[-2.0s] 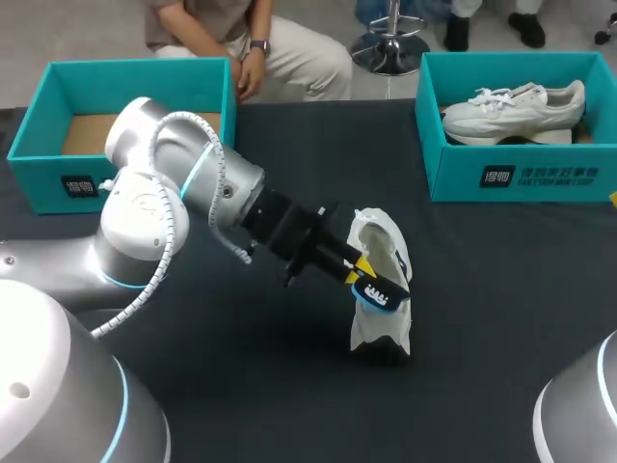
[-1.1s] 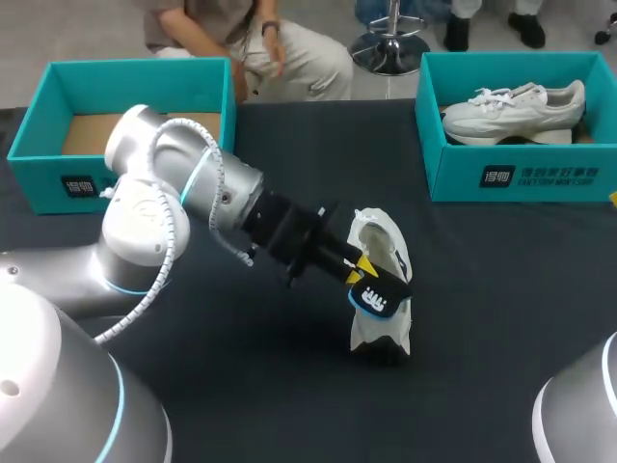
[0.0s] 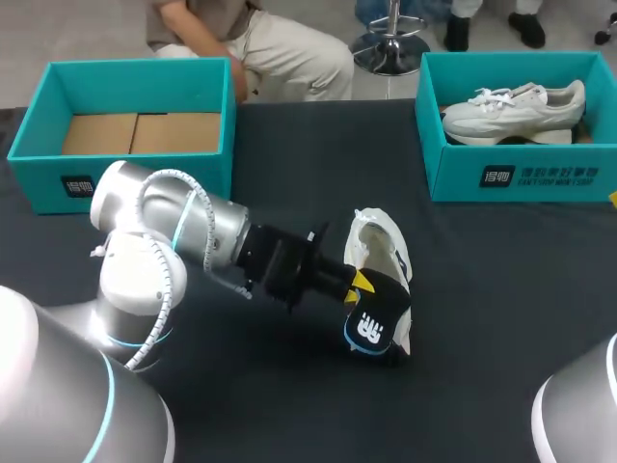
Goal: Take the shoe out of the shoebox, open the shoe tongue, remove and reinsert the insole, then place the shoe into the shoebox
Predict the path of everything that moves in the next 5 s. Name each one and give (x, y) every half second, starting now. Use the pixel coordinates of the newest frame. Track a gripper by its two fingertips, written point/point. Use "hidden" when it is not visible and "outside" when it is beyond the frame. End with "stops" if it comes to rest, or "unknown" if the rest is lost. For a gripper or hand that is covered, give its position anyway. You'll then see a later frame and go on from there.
black insole with blue edge: (377, 311) (366, 311) (365, 313) (374, 313) (382, 307) (380, 308) (376, 307) (376, 301) (378, 295) stops
robot's left gripper: (372, 292)/(370, 295) (361, 291)/(359, 295) (359, 294)/(358, 297) (368, 294)/(367, 297) (376, 289)/(375, 292) (374, 290)/(373, 293) (370, 290)/(369, 293) (370, 284)/(369, 287) (374, 279)/(373, 282) stops

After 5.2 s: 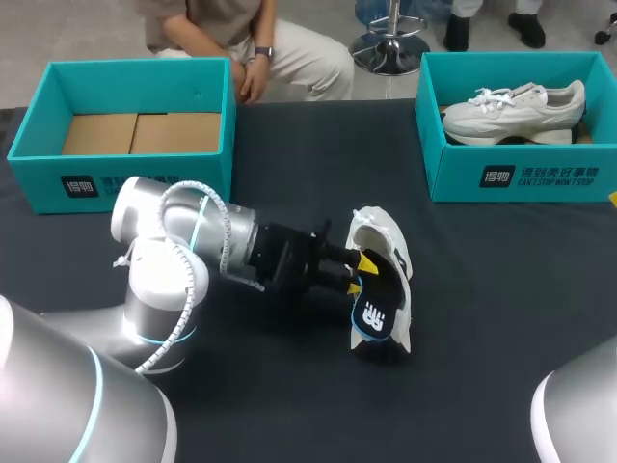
black insole with blue edge: (379, 294) (380, 294) (379, 291) (381, 289) (383, 289) (380, 288) (380, 284) (381, 283) (382, 284) (381, 281) (382, 278)
robot's left gripper: (376, 274)/(371, 286) (378, 282)/(375, 288) (372, 282)/(371, 284) (380, 277)/(379, 281) (379, 277)/(375, 285) (376, 287)/(374, 289) (371, 282)/(370, 284) (377, 281)/(376, 283) (378, 281)/(373, 290) (377, 286)/(376, 288) (375, 285)/(374, 287)

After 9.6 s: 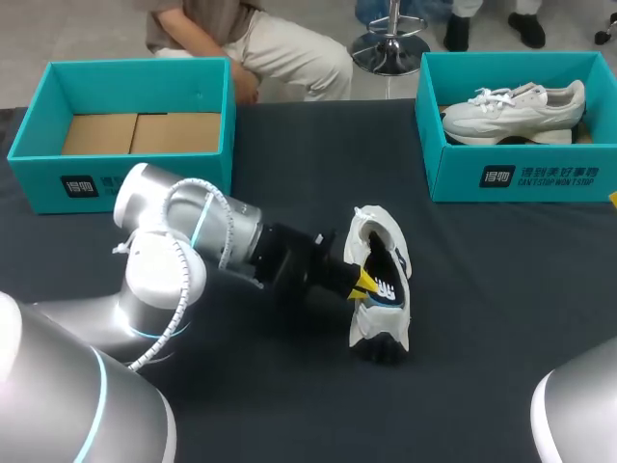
robot's left gripper: (375, 290)/(373, 293) (376, 288)/(375, 289) (377, 289)/(376, 291) (383, 264)/(364, 294) (383, 245)/(360, 287) (369, 232)/(334, 272) (369, 233)/(325, 265) (368, 249)/(339, 264) (368, 267)/(367, 268) (376, 283)/(375, 283) (381, 301)/(381, 301)

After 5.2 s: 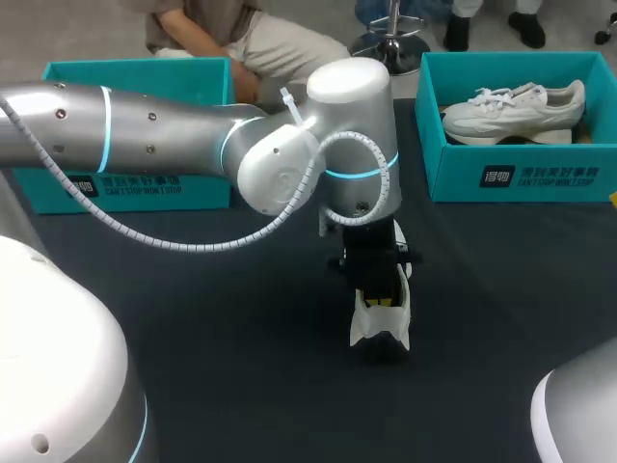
robot's left gripper: (381, 309)/(380, 309) (384, 300)/(384, 300) (377, 316)/(376, 316) (382, 315)/(381, 315) (380, 289)/(379, 289) (383, 279)/(383, 279) (384, 277)/(382, 277) (398, 275)/(364, 277) (404, 275)/(355, 278) (408, 264)/(358, 267) (406, 225)/(355, 235)

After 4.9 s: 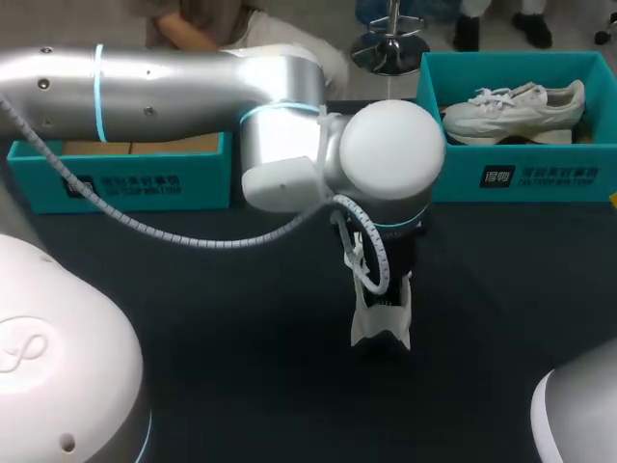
robot's left gripper: (407, 238)/(356, 246) (390, 195)/(355, 203) (371, 214)/(370, 214) (374, 247)/(373, 247) (378, 264)/(377, 264) (371, 254)/(371, 254) (372, 251)/(354, 263) (385, 244)/(342, 271) (371, 257)/(340, 291) (370, 278)/(364, 326) (368, 278)/(362, 326)

